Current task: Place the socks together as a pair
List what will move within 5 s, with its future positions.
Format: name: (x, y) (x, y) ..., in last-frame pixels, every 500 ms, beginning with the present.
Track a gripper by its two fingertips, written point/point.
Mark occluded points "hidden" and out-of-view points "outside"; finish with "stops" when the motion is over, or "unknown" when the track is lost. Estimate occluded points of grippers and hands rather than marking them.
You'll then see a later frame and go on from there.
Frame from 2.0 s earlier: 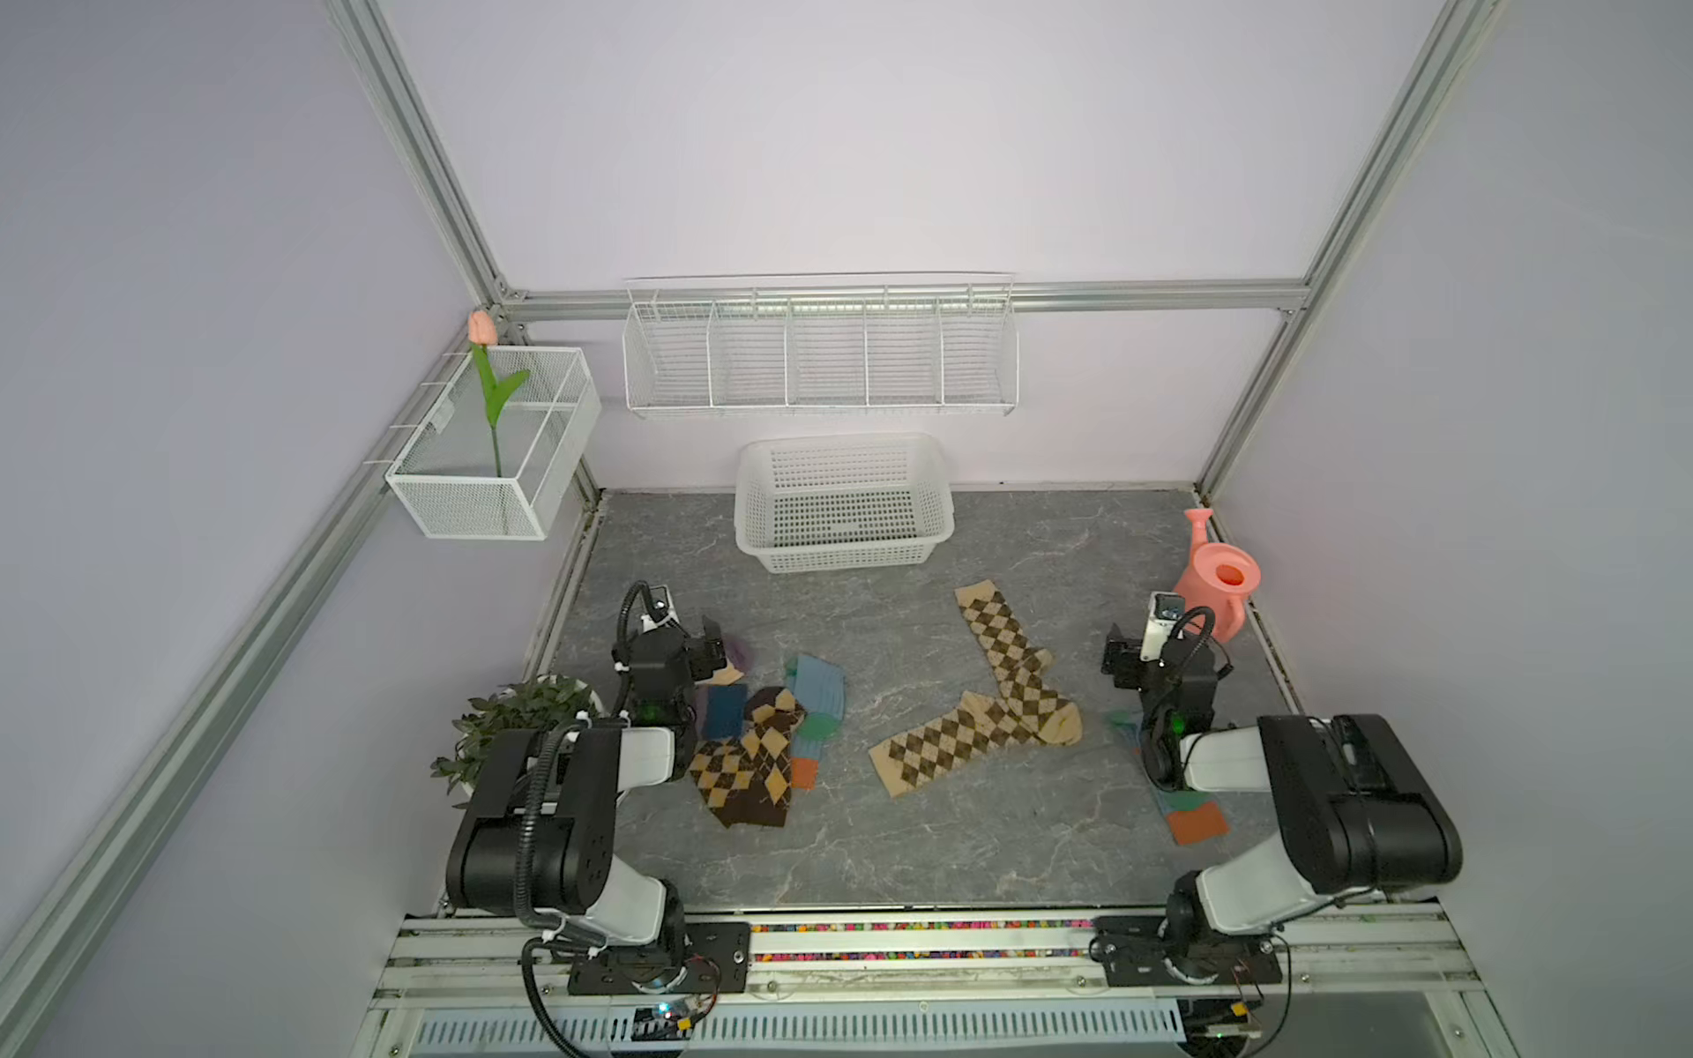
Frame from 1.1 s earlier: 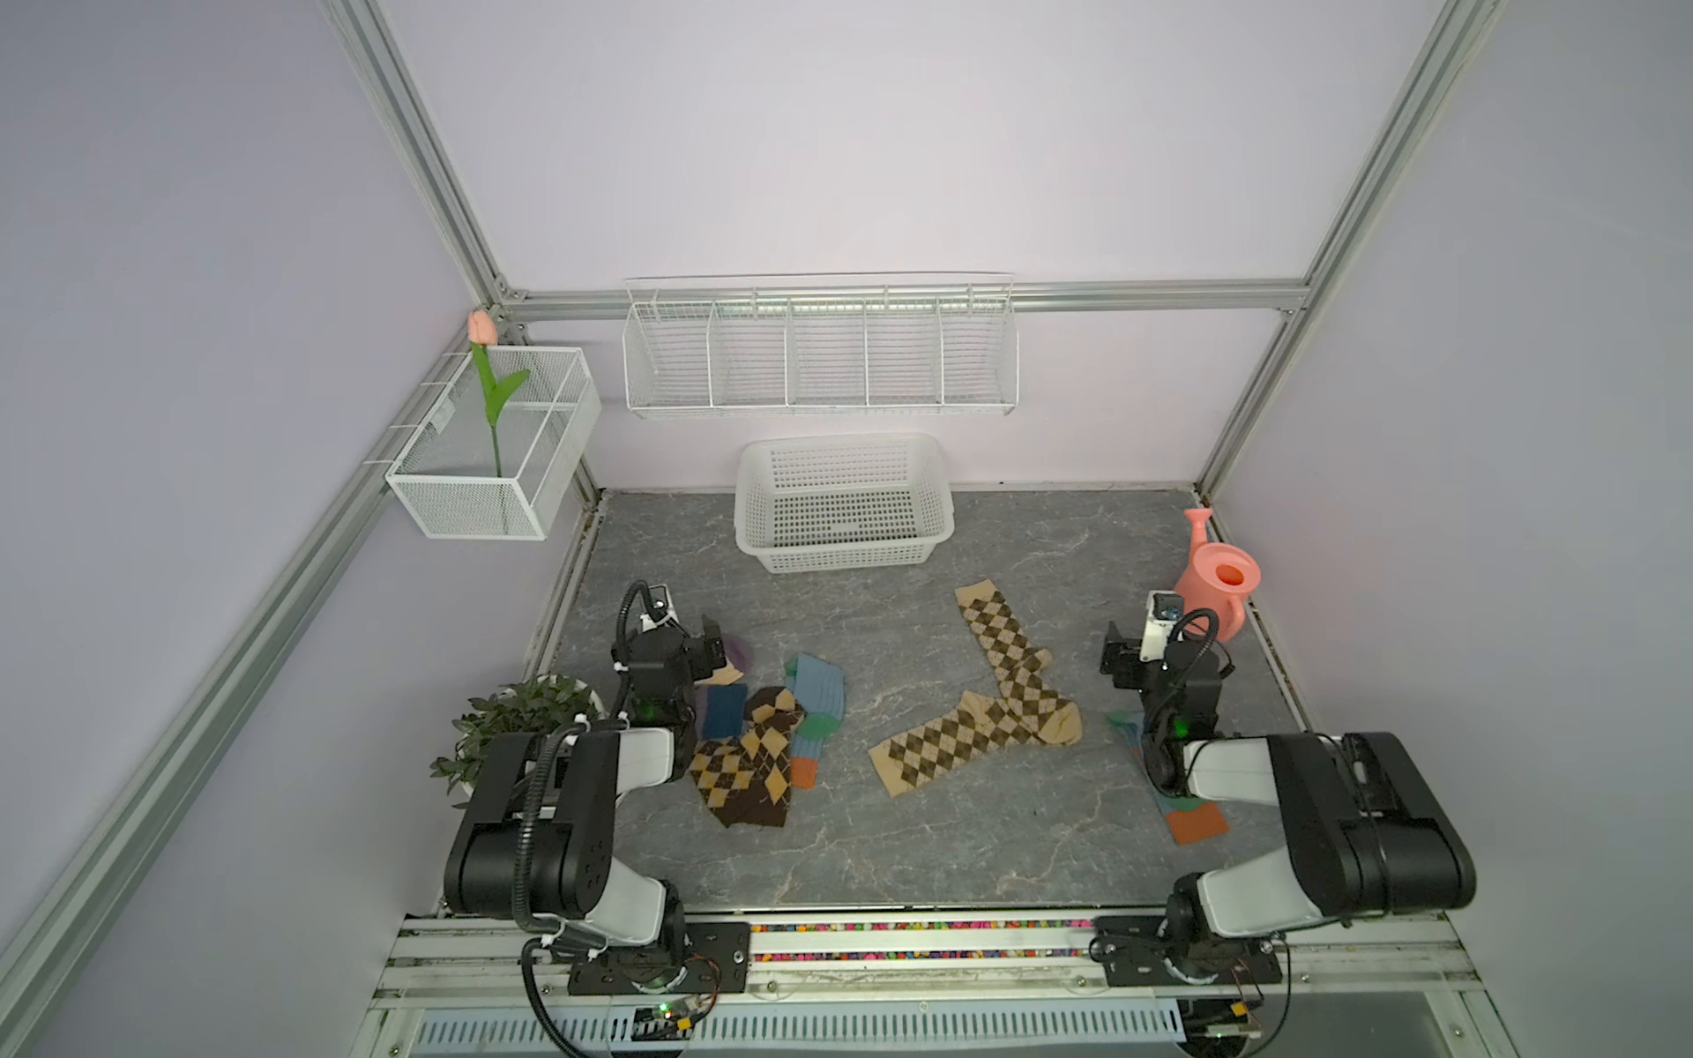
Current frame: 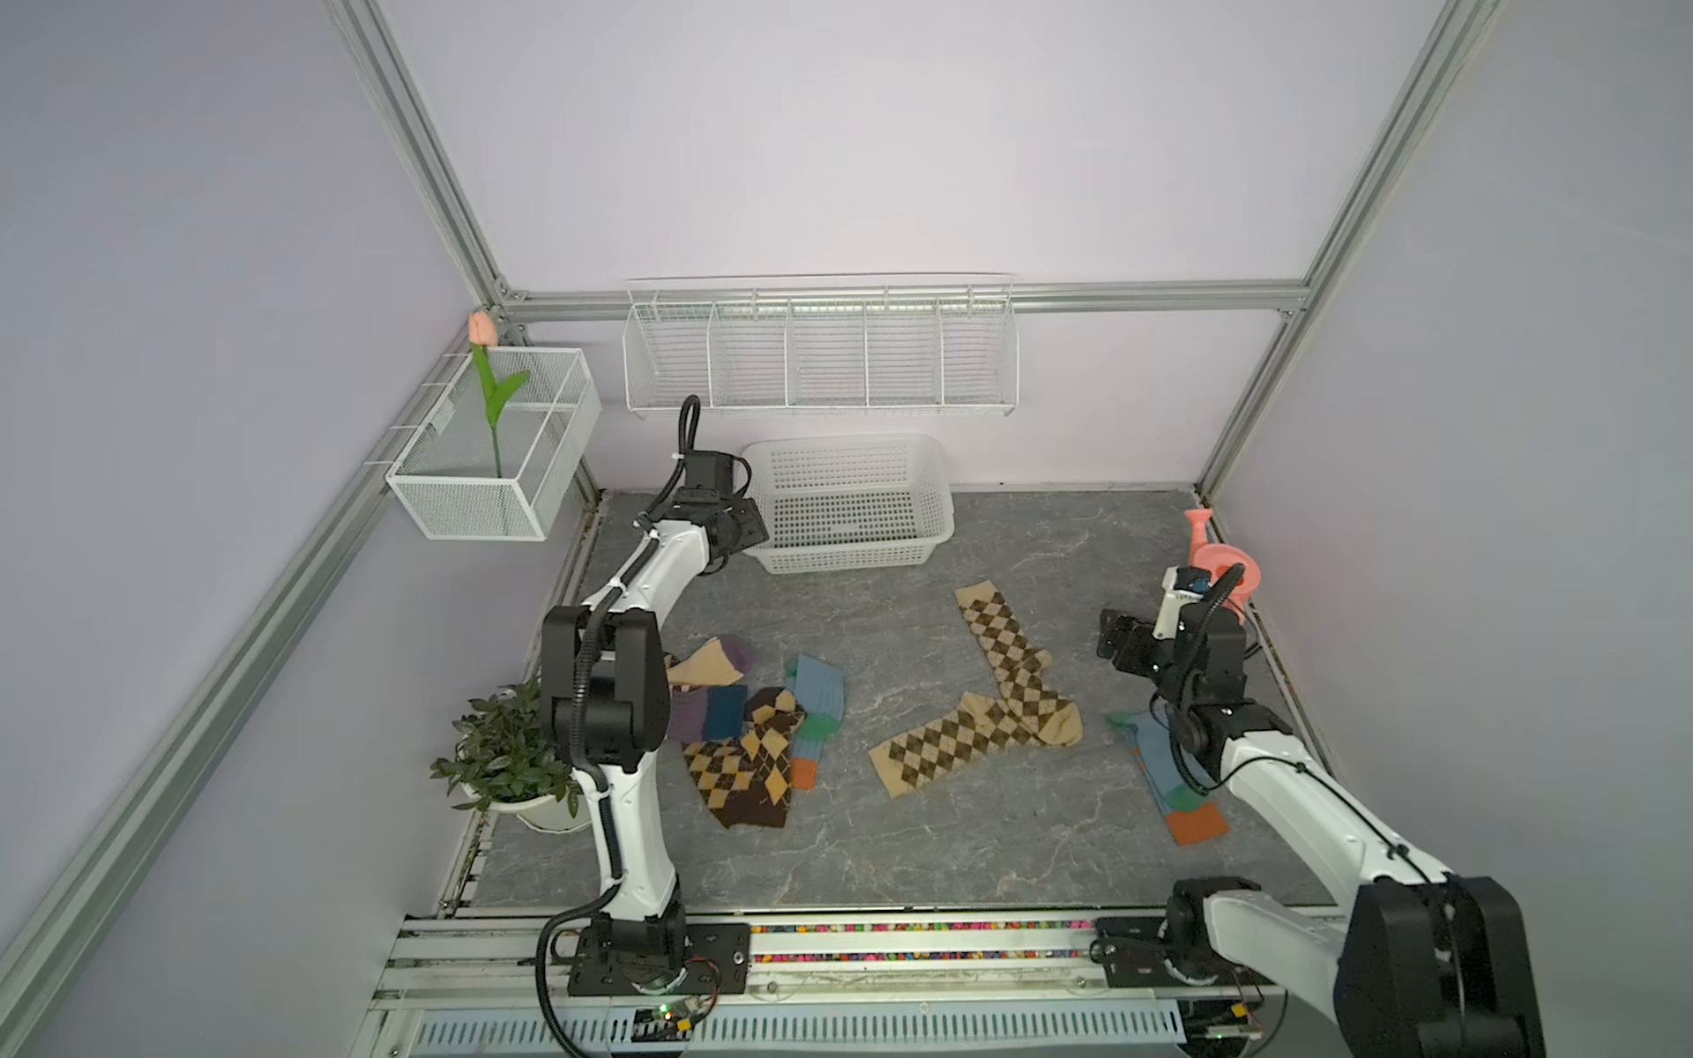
white plastic basket: (844, 503) (846, 503) (860, 540) (876, 569) (886, 548) stops
robot's left gripper: (722, 540)/(759, 525) (742, 547)/(752, 543) (749, 592)/(756, 589) (759, 625)/(765, 622) (773, 597)/(785, 592) (780, 591)/(836, 581) (830, 720)/(875, 724) (854, 754)/(893, 756) (885, 760)/(891, 761) (928, 708)/(928, 708) (961, 662)/(961, 662)
robot's right gripper: (1106, 608)/(1160, 622) (1103, 610)/(1156, 623) (1101, 611)/(1154, 624) (1097, 611)/(1149, 623) (1078, 626)/(1126, 634) (1046, 686)/(1090, 686) (1035, 718)/(1075, 717) (1033, 718)/(1073, 718) (1038, 714)/(1077, 714) (1005, 703)/(1036, 696) (982, 662)/(998, 638)

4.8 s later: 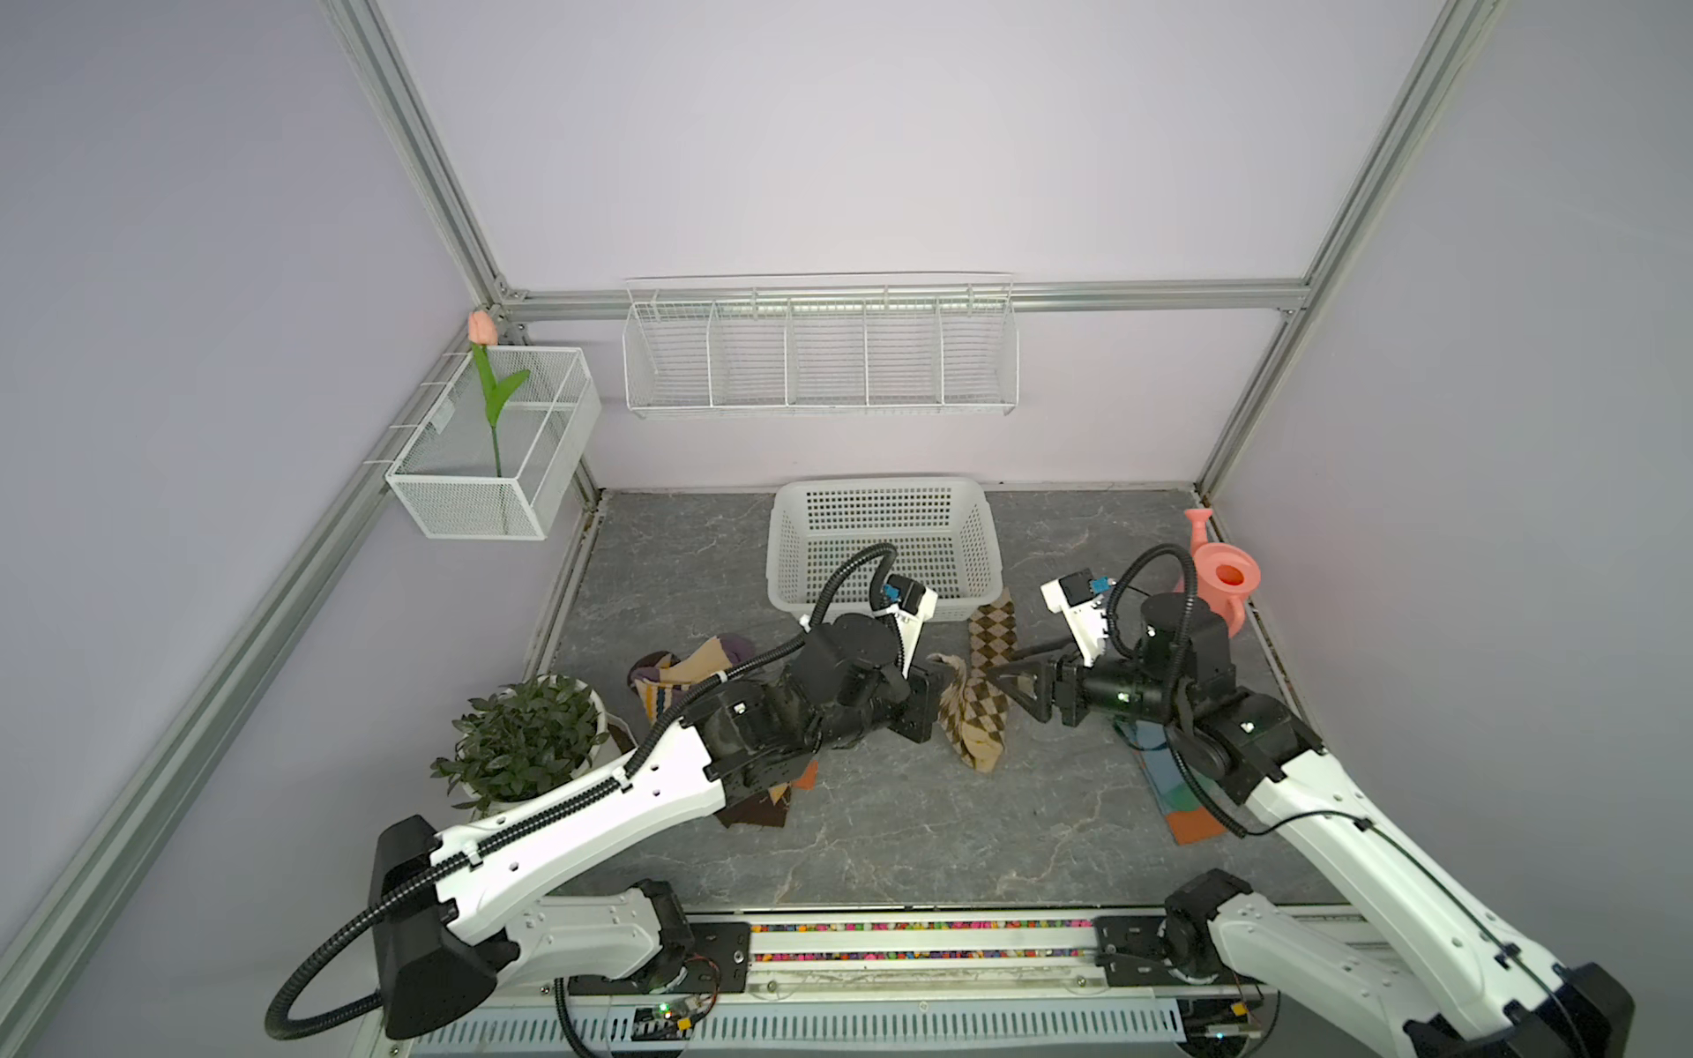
tan argyle sock: (971, 719) (973, 714) (992, 749) (955, 801) (955, 801) (955, 801) (940, 798) (915, 792) (895, 756) (898, 732) (922, 771)
robot's left gripper: (951, 673)/(951, 673) (977, 643)/(977, 643) (967, 637)/(1001, 673) (850, 672)/(916, 703) (738, 662)/(810, 653) (709, 700)/(766, 673) (717, 702)/(771, 674) (722, 701)/(775, 676) (764, 700)/(814, 685) (814, 692)/(861, 695) (803, 695)/(851, 699)
robot's right gripper: (990, 673)/(1012, 656) (971, 673)/(978, 643) (985, 669)/(984, 659) (1009, 647)/(1015, 637) (942, 762)/(970, 730) (915, 838)/(932, 803) (903, 852)/(914, 829) (907, 821)/(908, 819) (901, 687)/(903, 685) (941, 664)/(942, 663) (927, 736)/(929, 735)

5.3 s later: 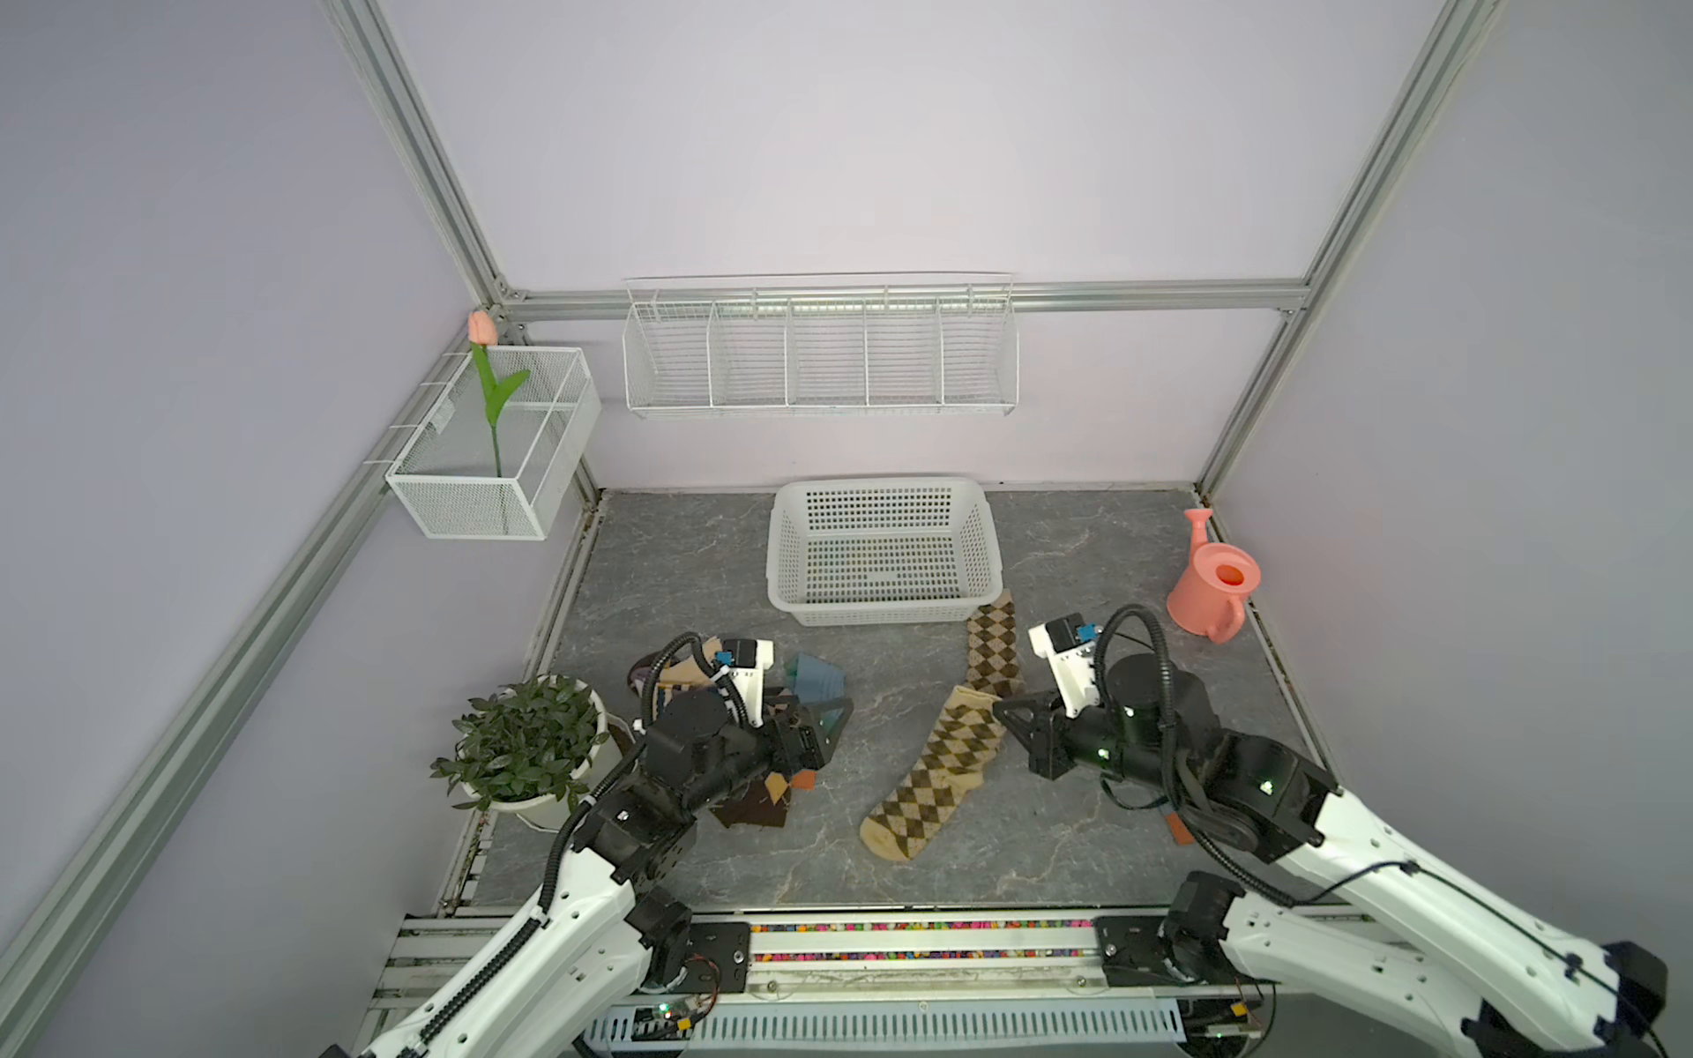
tan argyle sock: (936, 778) (963, 778) (984, 778) (986, 780) (982, 788) (968, 801) stops
robot's left gripper: (800, 701)/(849, 704) (834, 738)/(876, 743) (856, 776)/(895, 780) (894, 799)/(894, 799) (888, 766)/(888, 766) (851, 767)/(877, 775) (902, 723)/(937, 730) (952, 749)/(979, 750) (959, 755)/(959, 755) (907, 723)/(921, 725) (830, 694)/(855, 693)
robot's right gripper: (996, 705)/(997, 704) (1034, 732)/(1038, 732) (1058, 722)/(1063, 722) (1067, 723)/(1073, 724) (1055, 765)/(1062, 766) (1050, 780)/(1066, 781) (1062, 731)/(1095, 734) (1067, 703)/(1103, 703) (1075, 691)/(1110, 692) (1040, 706)/(1075, 703) (983, 764)/(1009, 748)

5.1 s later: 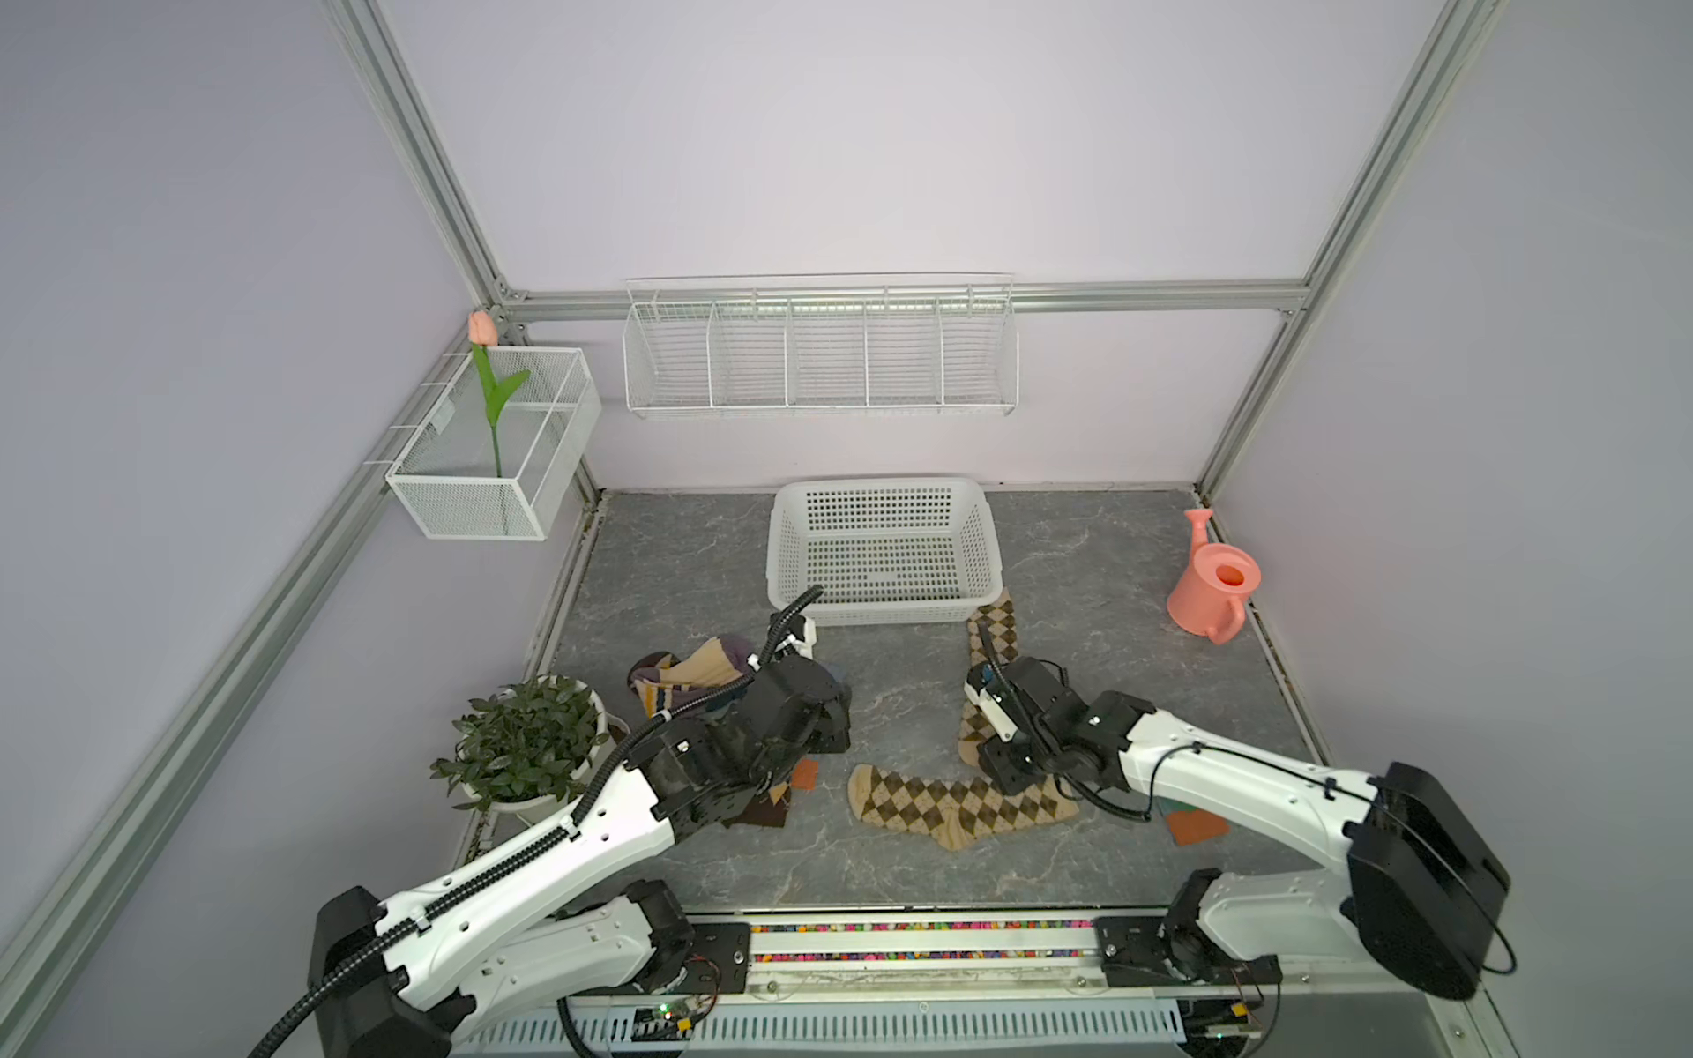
tan argyle sock: (987, 680) (988, 680) (978, 677) (958, 670) (953, 665) (950, 664) (949, 666) (942, 685) (928, 719) (915, 730) (912, 732)
robot's left gripper: (824, 694)/(849, 693) (816, 708)/(840, 707) (817, 706)/(842, 704) (863, 710)/(894, 709) (906, 715)/(936, 716) (903, 702)/(932, 705) (926, 700)/(936, 701) (918, 704)/(918, 704) (917, 733)/(917, 733) (893, 761)/(893, 761) (893, 761)/(893, 761)
robot's right gripper: (980, 760)/(1006, 743) (967, 759)/(987, 743) (964, 736)/(966, 735) (927, 698)/(928, 698) (923, 674)/(925, 674) (921, 673)/(924, 673) (919, 672)/(923, 672) (947, 682)/(970, 679) (993, 715)/(1022, 713) (961, 717)/(988, 711) (944, 697)/(968, 691)

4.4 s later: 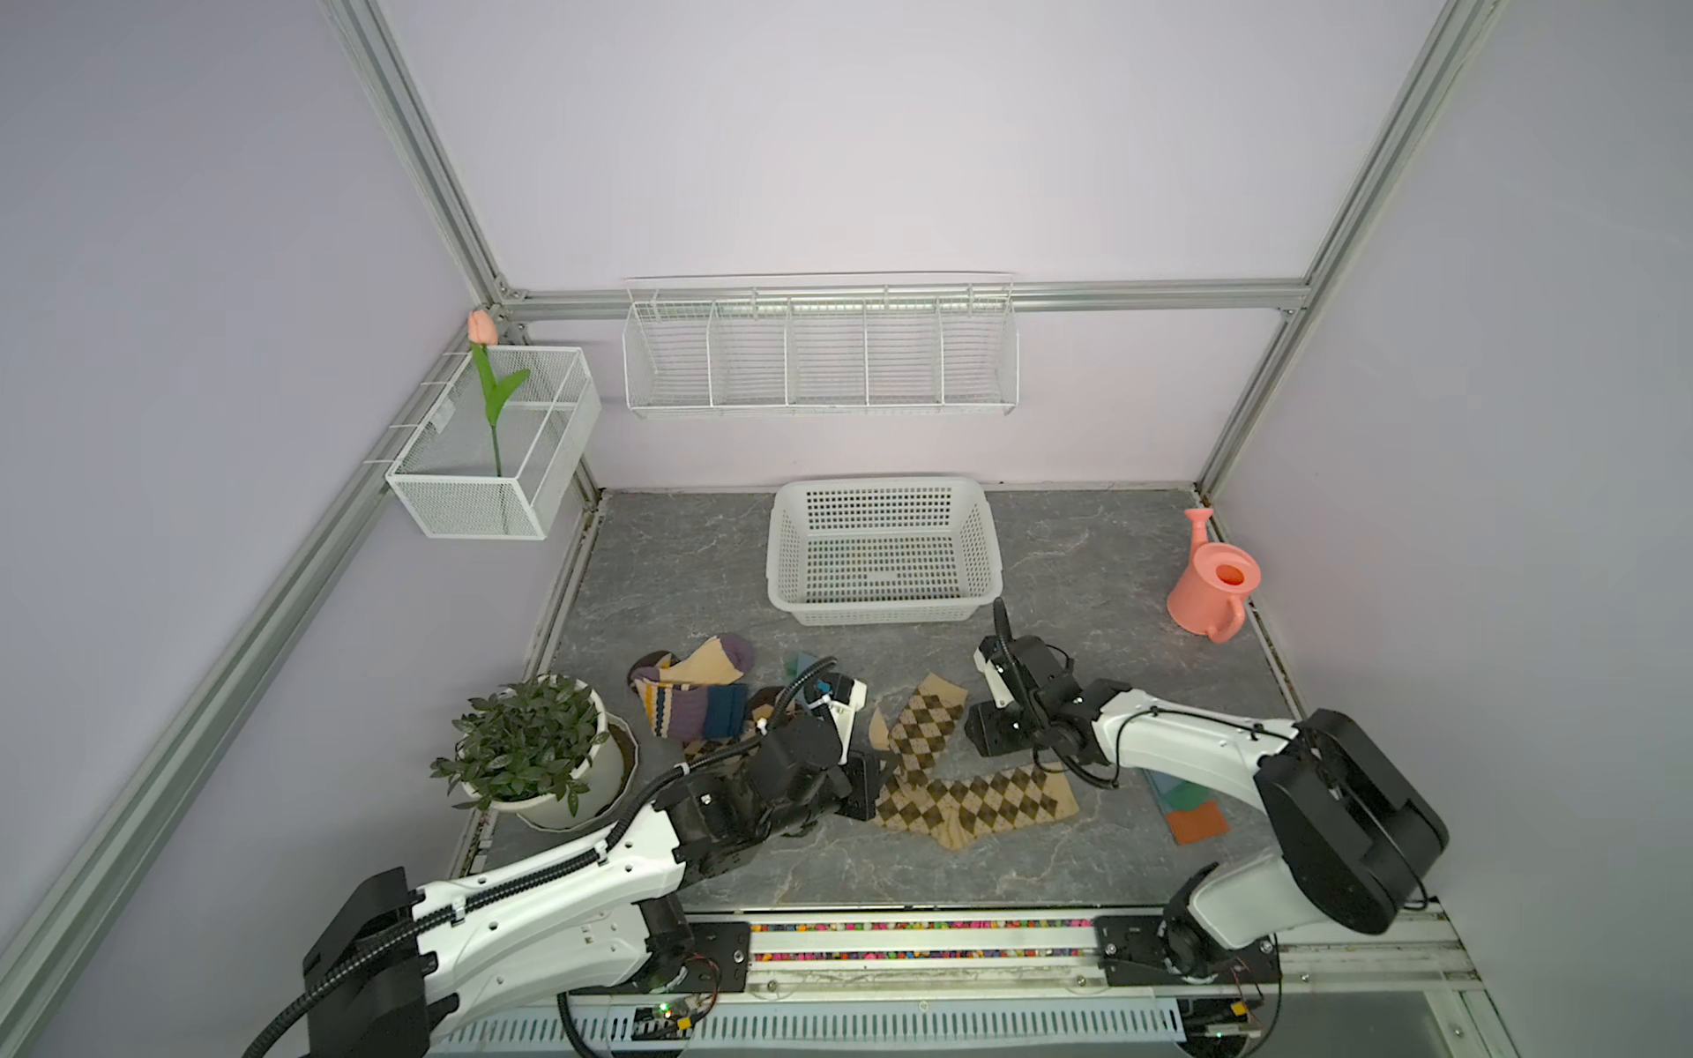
tan argyle sock: (915, 730) (912, 731) (913, 735) (936, 753) (976, 775) (976, 780) (973, 786) (966, 790) stops
robot's left gripper: (893, 762)/(893, 762) (893, 761)/(893, 761) (889, 757)/(889, 757) (894, 754)/(894, 754) (918, 776)/(918, 776) (917, 776)/(917, 776) (911, 786)/(911, 787) (883, 798)/(883, 798) (866, 794)/(888, 798) (825, 777)/(858, 781) (825, 787)/(857, 788)
robot's right gripper: (965, 726)/(993, 719) (944, 699)/(971, 693) (953, 692)/(955, 691) (1007, 717)/(1009, 716) (1063, 741)/(1065, 740) (1059, 750)/(1061, 750) (1060, 760)/(1065, 759) (1057, 773)/(1071, 772) (1029, 775)/(1048, 771) (997, 791)/(1016, 781) (944, 833)/(962, 813)

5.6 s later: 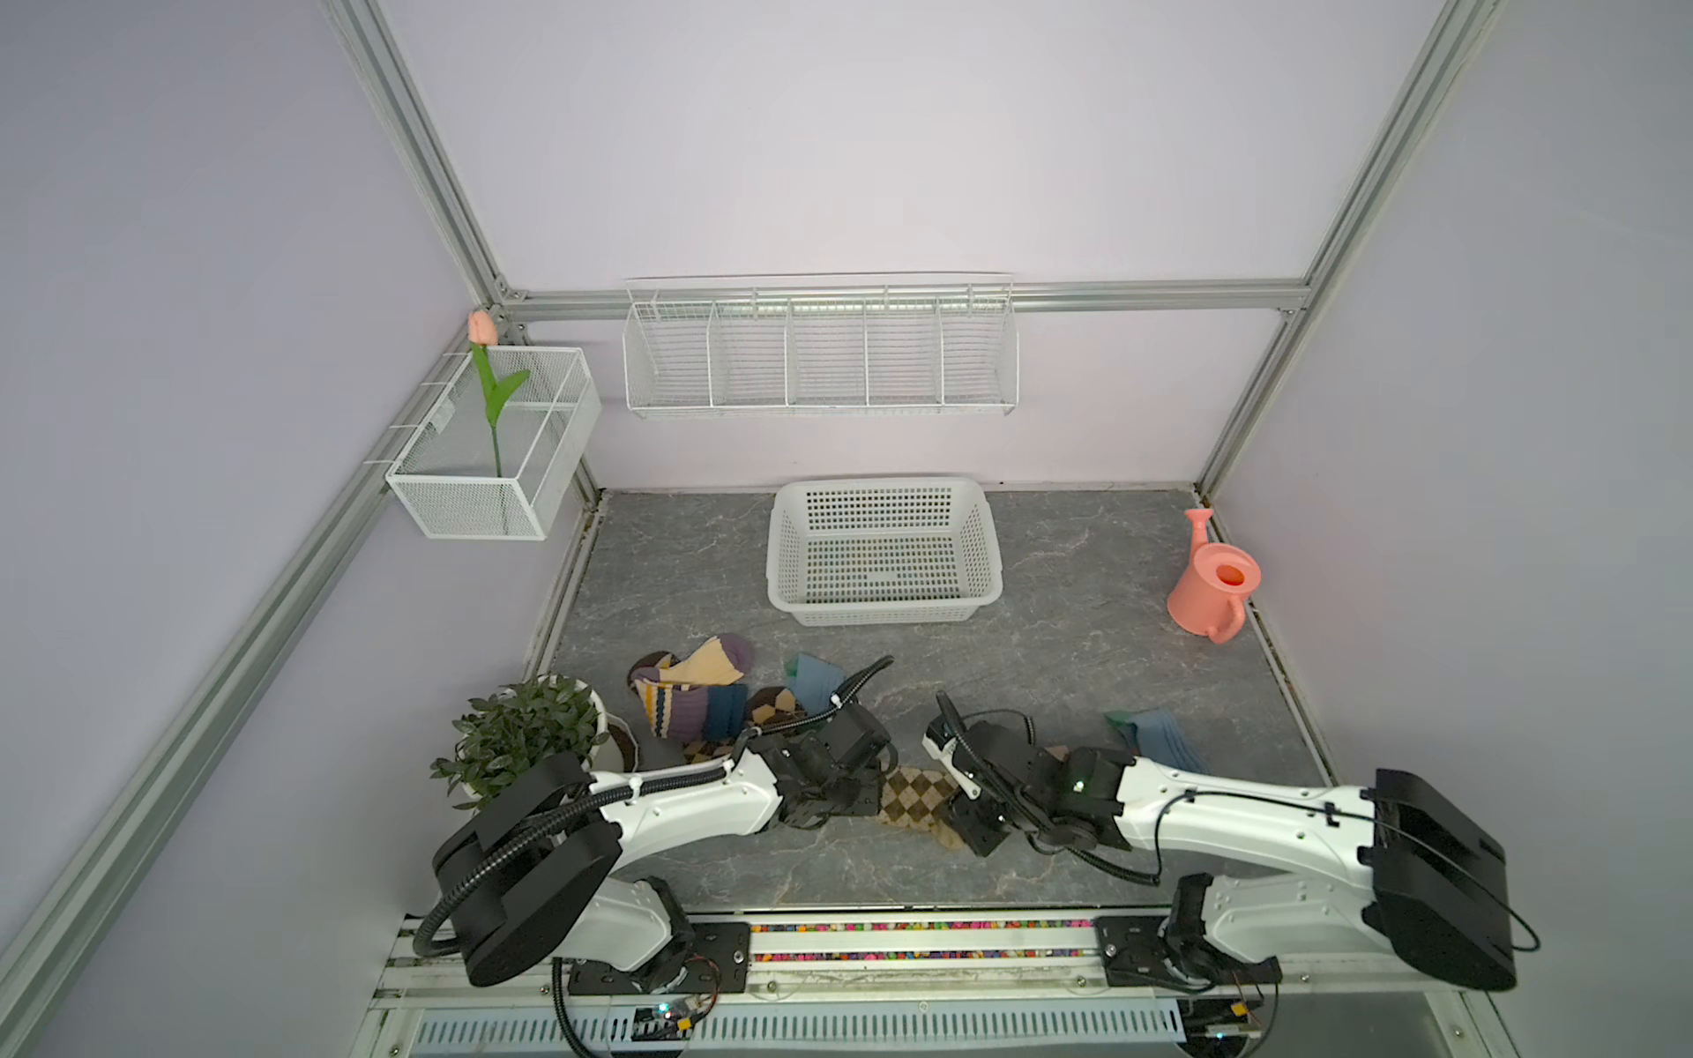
tan argyle sock: (960, 804) (949, 771) (944, 753) (942, 756) (939, 759) (938, 761) (936, 764) (936, 765) (936, 764) (932, 746) (926, 717)
tan argyle sock: (958, 796) (948, 765) (944, 748) (942, 749) (939, 749) (936, 753) (936, 759) (936, 760) (936, 759) (932, 741) (926, 712)
robot's left gripper: (864, 788)/(866, 788) (849, 727)/(851, 727) (842, 727)/(844, 727) (837, 741)/(839, 741) (839, 743)/(841, 743) (839, 740)/(841, 740) (834, 737)/(840, 737) (831, 737)/(840, 737) (837, 733)/(840, 733) (856, 705)/(858, 705) (859, 689)/(860, 689)
robot's right gripper: (941, 813)/(959, 796) (990, 759)/(1014, 748) (1031, 737)/(1053, 737) (1023, 732)/(1044, 733) (1024, 716)/(1026, 716) (1018, 740)/(1020, 740) (1023, 751)/(1031, 752) (990, 724)/(1013, 716) (934, 783)/(954, 766) (1007, 726)/(1032, 721) (999, 741)/(1027, 740)

